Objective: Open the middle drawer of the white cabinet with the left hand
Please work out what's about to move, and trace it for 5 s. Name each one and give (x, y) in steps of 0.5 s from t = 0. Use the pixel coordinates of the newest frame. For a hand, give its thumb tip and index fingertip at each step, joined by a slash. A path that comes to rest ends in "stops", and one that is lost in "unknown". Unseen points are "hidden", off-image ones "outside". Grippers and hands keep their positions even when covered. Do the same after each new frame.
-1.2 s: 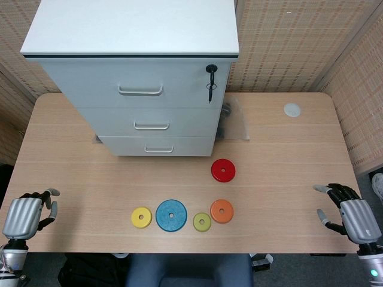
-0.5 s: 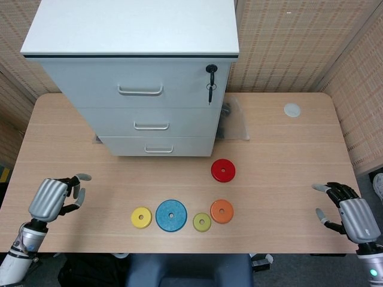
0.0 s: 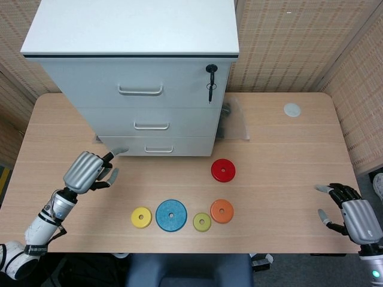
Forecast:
white middle drawer with handle: (151, 122) (151, 122) (151, 122) (151, 122) (150, 125) (149, 130) (149, 135) (148, 139) (148, 144) (147, 147) (147, 148)
left robot hand: (117, 169)/(128, 149) (131, 154)/(142, 132) (140, 147)/(152, 127) (143, 146)/(155, 126) (142, 151)/(154, 130) (139, 159)/(152, 139) (134, 168)/(148, 149) (130, 179)/(147, 160) (127, 188)/(143, 169) (122, 196)/(140, 176) (113, 196)/(126, 182)
right robot hand: (320, 210)/(315, 187) (322, 209)/(317, 186) (325, 210)/(320, 187) stops

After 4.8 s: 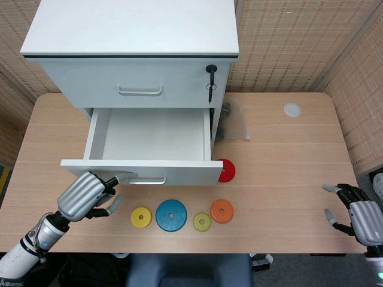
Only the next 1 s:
left robot hand: (120, 196)/(137, 175) (101, 197)/(110, 192) (89, 207)/(90, 207)

